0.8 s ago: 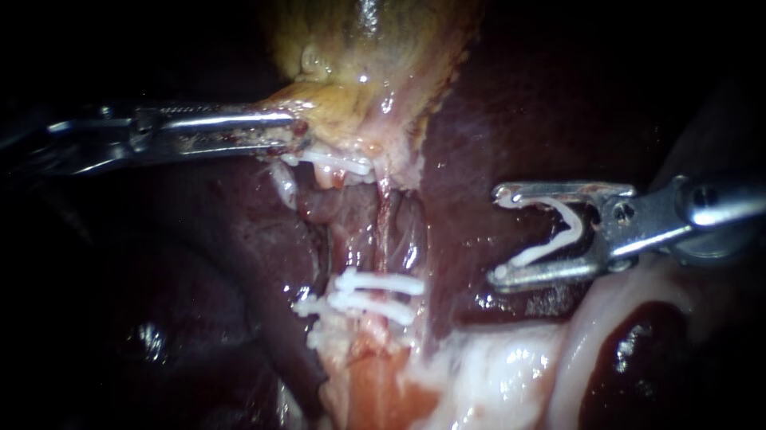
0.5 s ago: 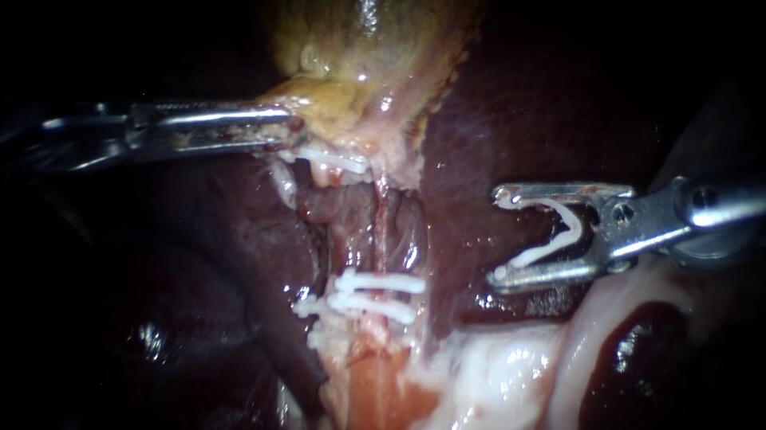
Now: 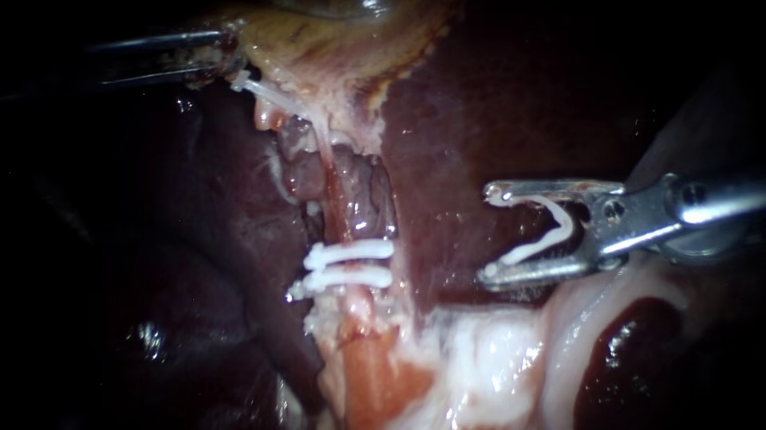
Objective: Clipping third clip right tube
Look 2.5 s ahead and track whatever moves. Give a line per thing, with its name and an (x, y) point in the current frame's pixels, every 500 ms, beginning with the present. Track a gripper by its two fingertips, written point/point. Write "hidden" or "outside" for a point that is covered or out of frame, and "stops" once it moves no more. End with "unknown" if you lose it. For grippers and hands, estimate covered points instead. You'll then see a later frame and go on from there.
white surgical clip: (535, 231) (426, 190) (367, 196) (318, 200) (313, 199) (309, 198)
left gripper: (235, 42)/(238, 63) (238, 49)/(241, 73) (240, 51)/(242, 74) stops
right gripper: (485, 191)/(478, 278) (389, 154)/(369, 228) (325, 163)/(305, 233) (271, 173)/(254, 234) (263, 184)/(254, 224) (256, 192)/(254, 216)

